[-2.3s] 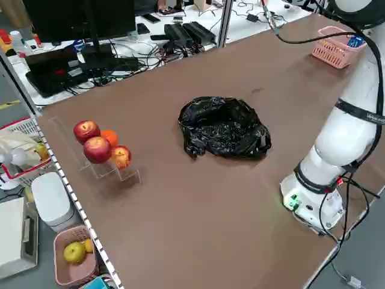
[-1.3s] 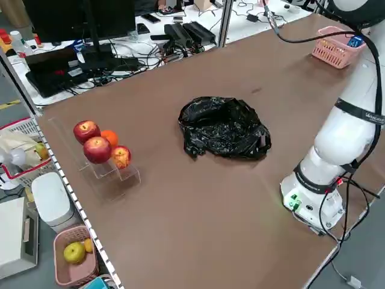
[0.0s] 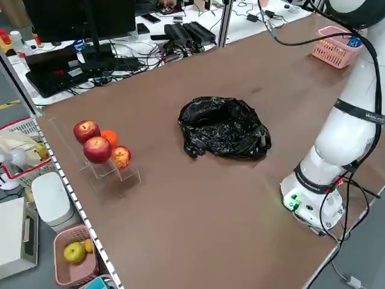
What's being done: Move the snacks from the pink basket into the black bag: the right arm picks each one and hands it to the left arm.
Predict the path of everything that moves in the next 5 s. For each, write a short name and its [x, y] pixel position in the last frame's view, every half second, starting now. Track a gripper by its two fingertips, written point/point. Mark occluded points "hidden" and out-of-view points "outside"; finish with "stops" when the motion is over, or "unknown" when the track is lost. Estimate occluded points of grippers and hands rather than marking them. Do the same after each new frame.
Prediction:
left gripper: [199, 1]/[218, 0] [198, 3]/[217, 0] [198, 6]/[217, 2] [197, 11]/[216, 7] [196, 16]/[215, 11] [194, 20]/[213, 15] stops
right gripper: [356, 30]/[366, 35] [356, 30]/[366, 35] [355, 31]/[366, 36] [355, 33]/[366, 37] [354, 35]/[365, 39] [353, 39]/[363, 43] [352, 41]/[363, 45] [352, 43]/[362, 47] stops

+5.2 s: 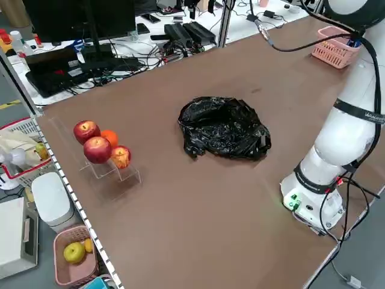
blue cookie box: [354, 43] [354, 43] [355, 41] [356, 37] [356, 32] [357, 27] [351, 27] [341, 28] [320, 32] [305, 33] [295, 31]
left gripper: [192, 19]/[211, 13] [192, 18]/[211, 12] [194, 15]/[212, 9] [195, 14]/[212, 8] [194, 17]/[211, 11] [193, 21]/[210, 15] [198, 22]/[214, 16] [207, 23]/[220, 17] [225, 26]/[230, 19] [245, 30]/[241, 22] [258, 31]/[249, 24]
right gripper: [352, 43]/[360, 46] [352, 43]/[360, 46] [353, 41]/[361, 44] [354, 36]/[362, 39] [354, 31]/[362, 34] [355, 26]/[363, 29] [350, 24]/[357, 28] [341, 23]/[348, 27] [324, 25]/[330, 29] [311, 24]/[316, 29] [303, 22]/[308, 27]

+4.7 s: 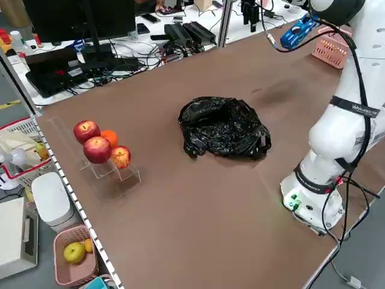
blue cookie box: [299, 33] [293, 30] [286, 28] [282, 26] [282, 26] [282, 26] [282, 26] [281, 27] [274, 32] [261, 41] [247, 48]
left gripper: [253, 32]/[246, 24] [261, 30]/[251, 23] [268, 28]/[256, 23] [275, 26]/[261, 22] [281, 24]/[267, 21] [284, 23]/[271, 22] [284, 25]/[272, 23] [282, 27]/[274, 22] [274, 33]/[268, 27] [262, 43]/[256, 36] [248, 51]/[243, 44]
right gripper: [306, 23]/[311, 28] [301, 21]/[306, 26] [296, 18]/[300, 24] [292, 16]/[297, 22] [292, 15]/[297, 21] [292, 15]/[297, 21] [292, 16]/[297, 22] [291, 13]/[298, 24] [289, 11]/[297, 24] [288, 8]/[295, 21] [290, 5]/[297, 16]

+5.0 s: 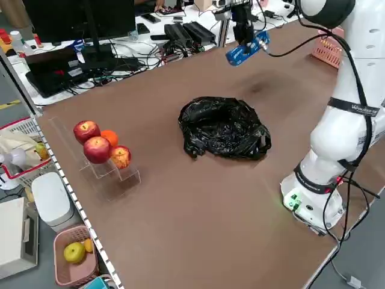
blue cookie box: [247, 48] [238, 80] [232, 101] [229, 115] [228, 122] [228, 124] stops
left gripper: [248, 51]/[243, 44] [237, 82]/[234, 75] [231, 99]/[229, 92] [230, 108]/[228, 99] [227, 92]/[225, 82] [224, 60]/[222, 51] [221, 28]/[218, 20] outside outside outside outside
right gripper: [290, 5]/[297, 16] [307, 4]/[316, 13] [321, 7]/[332, 15] [333, 12]/[344, 19] [339, 19]/[351, 24] [342, 25]/[353, 30] [344, 32]/[356, 35] [341, 38]/[354, 37] [339, 41]/[352, 37] stops

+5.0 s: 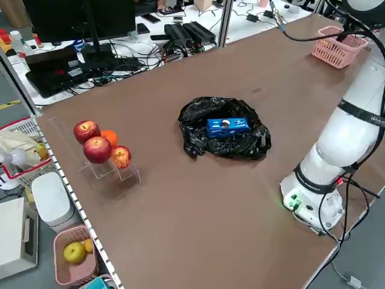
yellow snack packet: [339, 47] [339, 47] [339, 47] [339, 47] [339, 47] [339, 47] [339, 47] [339, 47] [341, 42] [344, 37] [346, 29]
right gripper: [338, 42]/[350, 37] [339, 42]/[349, 37] [339, 42]/[349, 37] [339, 42]/[347, 37] [340, 42]/[342, 33] [340, 42]/[339, 30] [340, 43]/[341, 34] [340, 43]/[344, 38] [341, 40]/[345, 36] [343, 36]/[347, 32] [344, 29]/[347, 26]

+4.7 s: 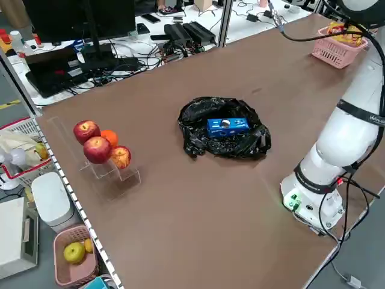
yellow snack packet: [345, 34] [346, 26] [339, 23] [328, 24] [317, 25] [307, 26] [296, 26] [287, 27] [284, 31] [281, 35] [279, 38]
left gripper: outside outside outside outside [245, 14]/[244, 7] [250, 17]/[249, 9] [258, 22]/[258, 13] [266, 26]/[265, 17] [267, 26]/[267, 18] [268, 26]/[269, 19] [269, 25]/[270, 20]
right gripper: [343, 34]/[347, 31] [344, 26]/[348, 22] [337, 23]/[341, 20] [326, 25]/[329, 22] [314, 27]/[318, 24] [304, 28]/[307, 25] [293, 27]/[297, 24] [285, 27]/[288, 25] [282, 32]/[285, 29] [280, 36]/[283, 33] [279, 39]/[282, 36]

